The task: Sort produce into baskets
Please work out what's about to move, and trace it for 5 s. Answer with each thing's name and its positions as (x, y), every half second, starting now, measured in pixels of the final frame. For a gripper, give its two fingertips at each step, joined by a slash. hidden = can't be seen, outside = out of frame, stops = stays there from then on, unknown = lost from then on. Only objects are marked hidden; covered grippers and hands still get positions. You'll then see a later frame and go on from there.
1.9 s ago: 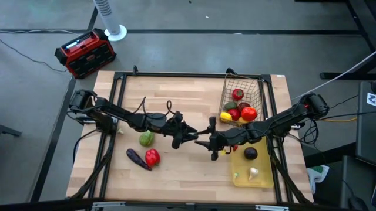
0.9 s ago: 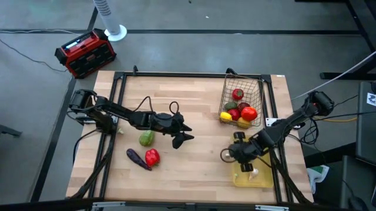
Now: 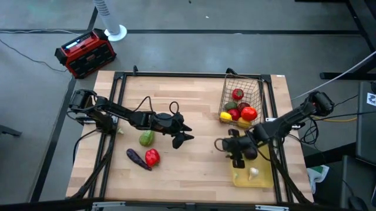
robot's left gripper: (192, 131)/(194, 138) (192, 131)/(194, 138) (191, 131)/(193, 138) (191, 131)/(193, 138) (191, 131)/(193, 138) (191, 131)/(193, 138) (189, 128)/(191, 135) (163, 125)/(165, 132) (156, 124)/(159, 132) (152, 125)/(155, 130) (160, 127)/(161, 129)
robot's right gripper: (226, 157)/(225, 151) (222, 153)/(221, 147) (226, 155)/(225, 149) (230, 154)/(229, 148) (229, 150)/(229, 150) (233, 153)/(233, 152) (247, 157)/(246, 155) (246, 158)/(244, 149) (239, 157)/(237, 148) (238, 157)/(236, 149) (229, 152)/(227, 143)

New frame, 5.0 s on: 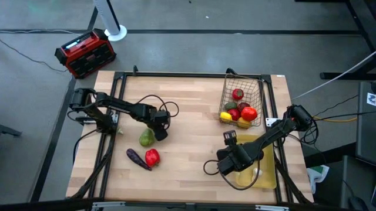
small beige garlic clove: hidden (186, 134) (189, 137) (189, 140) hidden hidden hidden hidden hidden hidden hidden
robot's left gripper: (159, 127)/(160, 129) (183, 134)/(184, 136) (188, 140)/(188, 142) (188, 141)/(188, 143) (188, 141)/(188, 144) (189, 142)/(189, 144) (188, 140)/(188, 145) (187, 140)/(188, 146) (188, 140)/(188, 146) (183, 139)/(182, 147) (163, 132)/(165, 138)
robot's right gripper: (231, 152)/(228, 143) (210, 152)/(207, 145) (194, 144)/(191, 137) (190, 145)/(187, 138) (189, 142)/(188, 140) (189, 142)/(189, 140) (189, 142)/(189, 142) (217, 147)/(217, 147) (244, 154)/(244, 154) (251, 157)/(250, 154) (250, 159)/(248, 150)

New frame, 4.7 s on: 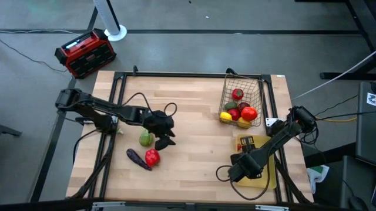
green squash: (146, 138) (146, 138) (146, 138) (146, 138) (146, 138) (146, 138) (146, 138) (148, 138) (156, 136) (164, 135) (186, 118)
robot's left gripper: (176, 137)/(176, 145) (157, 130)/(160, 136) (155, 131)/(158, 136) (148, 131)/(153, 140) (138, 129)/(149, 134) (140, 128)/(152, 133) (143, 132)/(155, 137) (143, 133)/(154, 138) (144, 134)/(152, 138) (158, 133)/(165, 135) (188, 116)/(193, 117)
robot's right gripper: (251, 159)/(249, 151) (250, 160)/(248, 150) (249, 160)/(247, 151) (249, 160)/(247, 151) (247, 162)/(245, 152) (245, 164)/(243, 154) (245, 164)/(243, 154) (244, 162)/(242, 153) (244, 162)/(242, 153) (242, 156)/(241, 147) (228, 134)/(232, 125)

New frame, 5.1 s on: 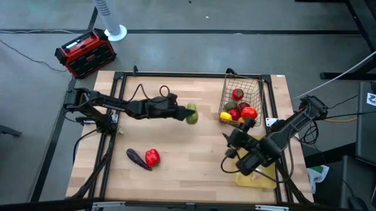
green squash: (192, 114) (195, 107) (195, 107) (195, 108) (195, 108) (195, 107) (195, 109) (195, 111) (195, 111) (196, 113) (205, 119)
robot's left gripper: (190, 111)/(195, 113) (193, 102)/(197, 105) (193, 102)/(197, 106) (193, 103)/(197, 108) (193, 103)/(197, 108) (194, 103)/(197, 106) (194, 105)/(197, 109) (194, 106)/(197, 110) (194, 106)/(197, 110) (194, 107)/(197, 112) (194, 103)/(198, 112)
robot's right gripper: (223, 133)/(229, 124) (209, 121)/(216, 113) (205, 122)/(211, 114) (202, 124)/(211, 112) (196, 120)/(206, 109) (194, 118)/(204, 107) (190, 114)/(202, 103) (189, 115)/(198, 107) (190, 117)/(197, 109) (191, 118)/(198, 110) (198, 122)/(205, 114)

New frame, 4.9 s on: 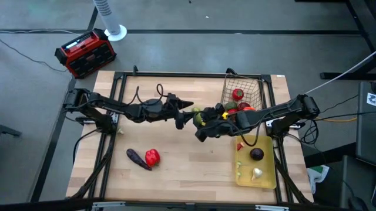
green squash: (199, 117) (227, 128) (239, 129) (247, 133) (250, 144) (248, 155) (247, 157) stops
robot's left gripper: (194, 104)/(198, 113) (193, 103)/(198, 113) (193, 104)/(198, 113) (192, 106)/(197, 115) (190, 109)/(196, 118) (189, 122)/(193, 132) (173, 134)/(176, 143) (141, 151)/(143, 163) (138, 155)/(134, 170) (138, 153)/(136, 167) (135, 161)/(134, 168)
robot's right gripper: (194, 122)/(201, 113) (218, 137)/(223, 127) (230, 143)/(235, 134) (237, 142)/(242, 133) (244, 157)/(247, 146) (246, 164)/(248, 153) (245, 166)/(247, 152) (245, 167)/(247, 151) (241, 168)/(243, 152) (237, 168)/(240, 153) (229, 158)/(231, 145)

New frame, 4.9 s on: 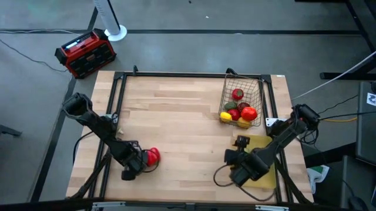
purple eggplant: (139, 159) (139, 160) (159, 152) (175, 147) (182, 144) (183, 144) (183, 144) (192, 142) (222, 145) (239, 154) (245, 162)
robot's left gripper: (135, 159)/(134, 167) (135, 164)/(135, 170) (157, 153)/(158, 159) (176, 144)/(177, 151) (182, 142)/(183, 149) (183, 142)/(183, 149) (183, 141)/(183, 151) (179, 133)/(180, 145) (172, 131)/(173, 142) stops
robot's right gripper: (230, 159)/(233, 146) (217, 157)/(217, 143) (202, 153)/(202, 140) (190, 151)/(190, 137) (187, 151)/(186, 138) (186, 147)/(186, 142) (186, 147)/(186, 142) (194, 145)/(194, 139) (225, 144)/(225, 139) (246, 158)/(245, 153) (255, 169)/(254, 163)

